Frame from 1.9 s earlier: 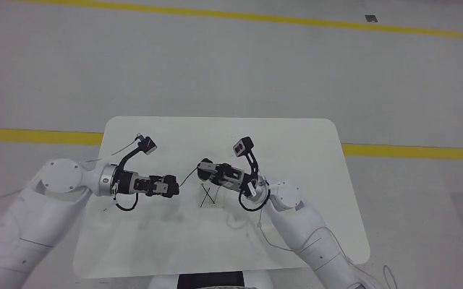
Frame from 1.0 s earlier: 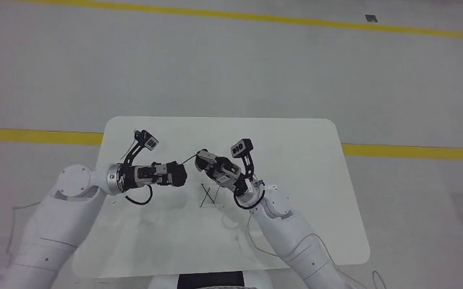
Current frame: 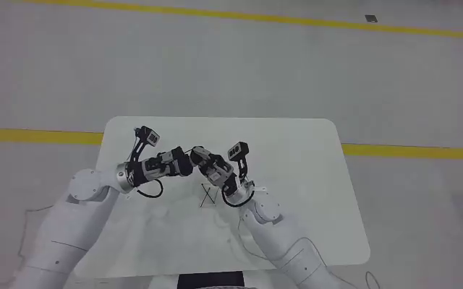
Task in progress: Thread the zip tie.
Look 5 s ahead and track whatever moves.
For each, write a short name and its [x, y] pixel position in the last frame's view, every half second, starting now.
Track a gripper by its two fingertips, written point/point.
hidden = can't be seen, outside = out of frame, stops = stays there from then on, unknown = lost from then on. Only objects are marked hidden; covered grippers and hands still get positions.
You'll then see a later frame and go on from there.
black zip tie: [178, 156] [179, 159] [181, 161] [182, 161] [182, 161] [182, 161] [182, 161] [182, 161] [182, 161] [182, 165] [172, 173]
robot's left gripper: [192, 164]/[180, 151] [188, 161]/[177, 149] [189, 161]/[180, 150] [191, 159]/[188, 153] [192, 159]/[191, 155] [193, 158]/[192, 157] [193, 159]/[191, 156] [192, 158]/[192, 158] [190, 159]/[190, 159] [188, 165]/[188, 165] [177, 173]/[177, 173]
robot's right gripper: [193, 148]/[192, 148] [194, 152]/[194, 152] [197, 155]/[197, 155] [198, 154]/[198, 155] [198, 155]/[197, 155] [198, 154]/[197, 154] [197, 155]/[197, 155] [198, 156]/[198, 156] [203, 152]/[199, 159] [209, 153]/[200, 171] [203, 171]/[196, 185]

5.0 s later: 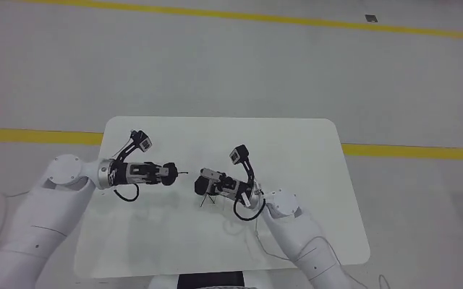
robot's left gripper: [177, 173]/[177, 173] [179, 175]/[179, 174] [178, 174]/[178, 174] [176, 176]/[176, 176] [176, 176]/[176, 176] [176, 176]/[176, 176] [176, 176]/[176, 176] [176, 176]/[176, 176] [176, 176]/[176, 176] [177, 177]/[176, 176] [176, 183]/[170, 168]
robot's right gripper: [203, 171]/[196, 185] [199, 175]/[191, 190] [200, 169]/[191, 184] [197, 167]/[188, 181] [186, 176]/[184, 181] [186, 175]/[184, 179] [185, 175]/[185, 176] [186, 174]/[186, 175] [187, 174]/[187, 174] [188, 174]/[188, 174] [191, 169]/[191, 169]

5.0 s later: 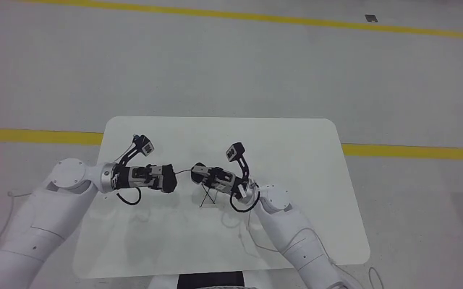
black zip tie: [176, 173] [176, 172] [173, 173] [173, 175] [174, 178] [173, 178] [172, 178] [171, 178] [169, 176] [167, 170] [164, 166]
robot's left gripper: [176, 183]/[170, 168] [177, 186]/[172, 171] [183, 190]/[177, 174] [183, 187]/[177, 172] [185, 181]/[185, 179] [185, 181]/[185, 179] [185, 180]/[185, 180] [183, 178]/[183, 178] [184, 179]/[184, 179] [178, 168]/[178, 168] [174, 165]/[174, 165]
robot's right gripper: [191, 169]/[191, 169] [190, 167]/[189, 167] [187, 168]/[187, 169] [185, 172]/[185, 172] [188, 176]/[188, 176] [187, 179]/[187, 179] [186, 180]/[186, 181] [193, 172]/[191, 179] [207, 168]/[201, 185] stops

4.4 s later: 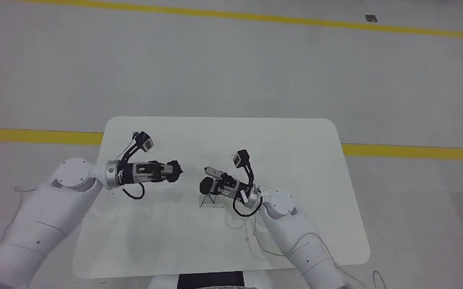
black zip tie: [167, 171] [165, 167] [162, 163] [161, 160] stops
robot's left gripper: [181, 170]/[181, 170] [174, 165]/[173, 165] [175, 164]/[175, 164] [174, 157]/[174, 157] stops
robot's right gripper: [207, 168]/[201, 185] [207, 168]/[201, 185] [207, 168]/[201, 185] [207, 168]/[201, 185] [200, 172]/[211, 179] [189, 196]/[219, 190] [192, 195]/[227, 183] [192, 203]/[230, 185] [191, 201]/[229, 183] [191, 193]/[226, 182] [200, 194]/[217, 190]

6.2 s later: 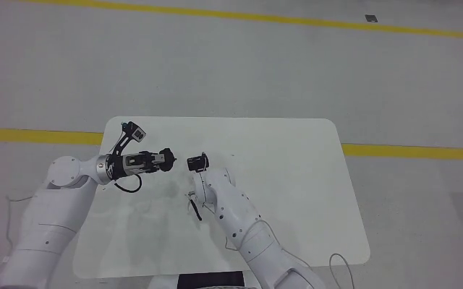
black zip tie: hidden hidden [205, 195] [200, 191] [197, 177] [189, 165] [188, 165] [189, 164] [186, 161] [182, 158] [177, 155]
robot's right gripper: [203, 195]/[212, 193] [208, 191]/[209, 191] [210, 192]/[211, 192] [198, 186]/[198, 186] [194, 173]/[195, 173] [186, 160]/[186, 160] [186, 160]/[186, 160] [186, 160]/[186, 160] [183, 153]/[184, 152] [179, 153]/[179, 153] [174, 150]/[174, 150]

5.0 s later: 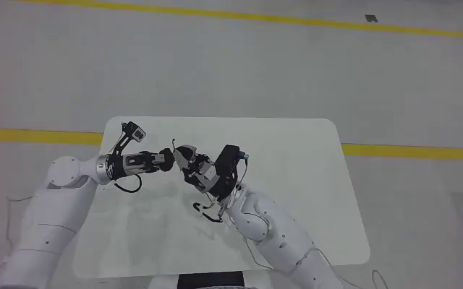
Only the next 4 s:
black zip tie: [161, 160] [161, 160] [161, 160] [161, 160] [161, 160] [163, 167] [162, 173] stops
black zip tie: [177, 155] [178, 156] [178, 156] [178, 159] [179, 161] [178, 164] [179, 167] [176, 171] [173, 174]
robot's left gripper: [174, 157]/[174, 157] [174, 157]/[174, 157] [174, 157]/[174, 157] [174, 157]/[174, 157] [174, 157]/[174, 157] [178, 164]/[178, 164] [175, 172]/[175, 172] stops
robot's right gripper: [174, 150]/[174, 150] [173, 150]/[173, 149] [172, 151]/[173, 150] [176, 154]/[176, 154] [178, 160]/[178, 159] [177, 163]/[177, 162] [178, 167]/[178, 166] [176, 169]/[176, 168] [171, 177]/[171, 176]

